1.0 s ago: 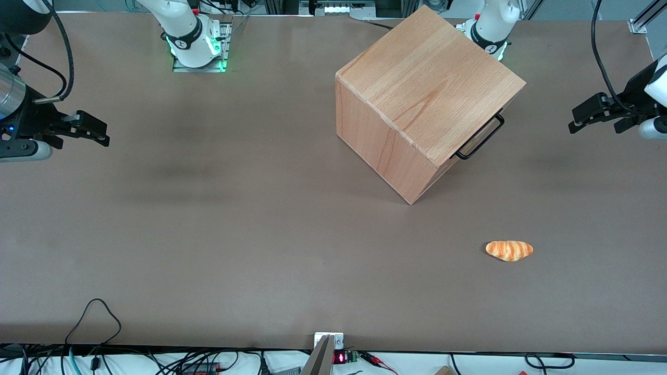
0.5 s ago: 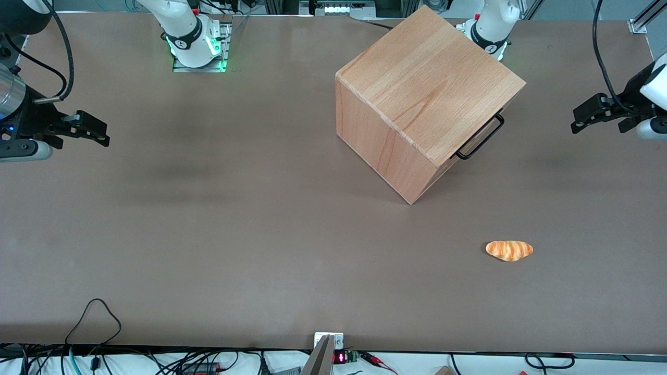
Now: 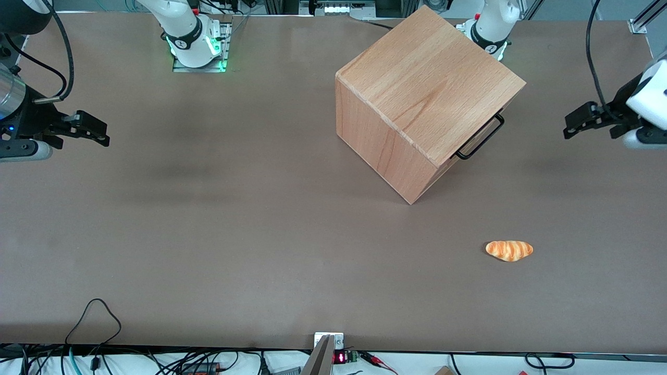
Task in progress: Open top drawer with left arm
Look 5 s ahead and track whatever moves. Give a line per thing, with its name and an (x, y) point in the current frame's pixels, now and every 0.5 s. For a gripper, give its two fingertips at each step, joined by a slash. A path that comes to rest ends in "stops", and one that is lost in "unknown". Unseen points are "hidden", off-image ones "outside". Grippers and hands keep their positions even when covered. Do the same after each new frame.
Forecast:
wooden top drawer with black handle: (431, 106) (431, 106) (431, 106) (431, 106) (431, 106) (431, 106) (431, 106) (432, 106) (435, 109) (462, 133) (491, 157)
gripper: (566, 135)/(609, 135) (528, 151)/(565, 157) (504, 145)/(535, 161) (493, 138)/(518, 160) (488, 134)/(509, 160) (484, 136)/(504, 161) (483, 137)/(503, 163) (481, 142)/(500, 167) (481, 145)/(501, 170) (512, 172)/(539, 195) (543, 195)/(574, 216)

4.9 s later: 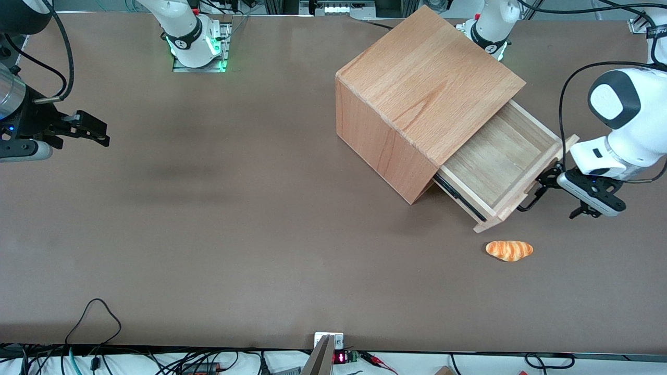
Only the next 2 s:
wooden top drawer with black handle: (489, 155) (504, 167) stops
gripper: (540, 193)/(571, 214) (557, 203)/(591, 224) (566, 200)/(602, 220) (587, 178)/(629, 194) (599, 129)/(642, 134)

